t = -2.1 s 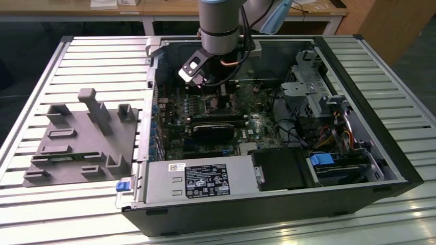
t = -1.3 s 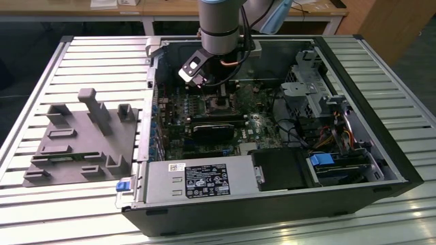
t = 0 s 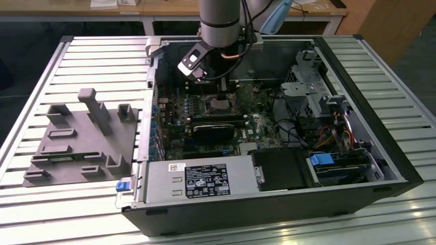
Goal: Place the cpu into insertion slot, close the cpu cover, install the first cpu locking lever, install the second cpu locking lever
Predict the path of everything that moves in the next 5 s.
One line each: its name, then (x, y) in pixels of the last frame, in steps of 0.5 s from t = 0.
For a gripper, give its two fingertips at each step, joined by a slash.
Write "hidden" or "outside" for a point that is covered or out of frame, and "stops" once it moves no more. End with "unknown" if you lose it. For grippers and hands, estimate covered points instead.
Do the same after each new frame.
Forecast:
gripper: (222, 100)/(222, 100) (223, 96)/(223, 96) (223, 92)/(223, 91) (224, 89)/(224, 89) (224, 89)/(224, 88) (224, 88)/(224, 88) (224, 88)/(224, 88) (224, 88)/(224, 88) (226, 88)/(226, 88) (228, 88)/(228, 88) (232, 88)/(232, 88)

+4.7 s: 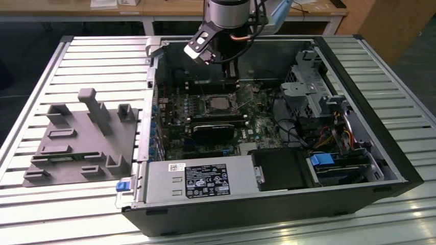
gripper: (230, 88)/(230, 88) (234, 88)/(234, 88) (239, 88)/(239, 88) (245, 88)/(245, 88) (250, 87)/(250, 87) (255, 87)/(255, 87) (260, 87)/(260, 87) (260, 88)/(260, 88) (260, 90)/(260, 90) stops

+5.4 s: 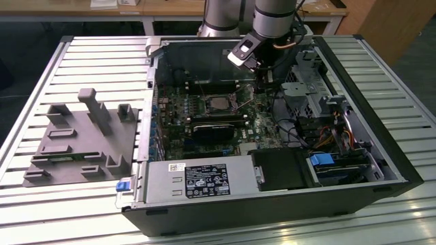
metal CPU cover frame: (243, 97) (243, 97) (241, 97) (238, 96) (238, 96) (237, 95) (235, 95) (232, 95) (228, 96) (223, 100) (220, 103)
gripper: (260, 93)/(260, 93) (260, 93)/(260, 93) (257, 93)/(257, 93) (252, 94)/(252, 94) (249, 94)/(249, 94) (249, 94)/(249, 94) (245, 94)/(245, 94) (241, 94)/(241, 94) (237, 94)/(237, 94) (235, 94)/(235, 94) (233, 95)/(233, 95)

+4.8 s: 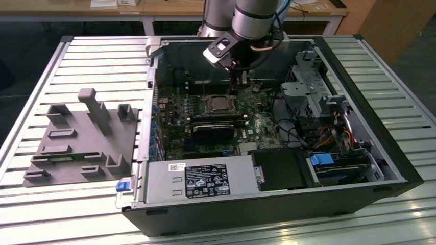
gripper: (234, 94)/(234, 94) (232, 95)/(232, 95) (231, 96)/(231, 96) (228, 96)/(228, 96) (225, 96)/(225, 96) stops

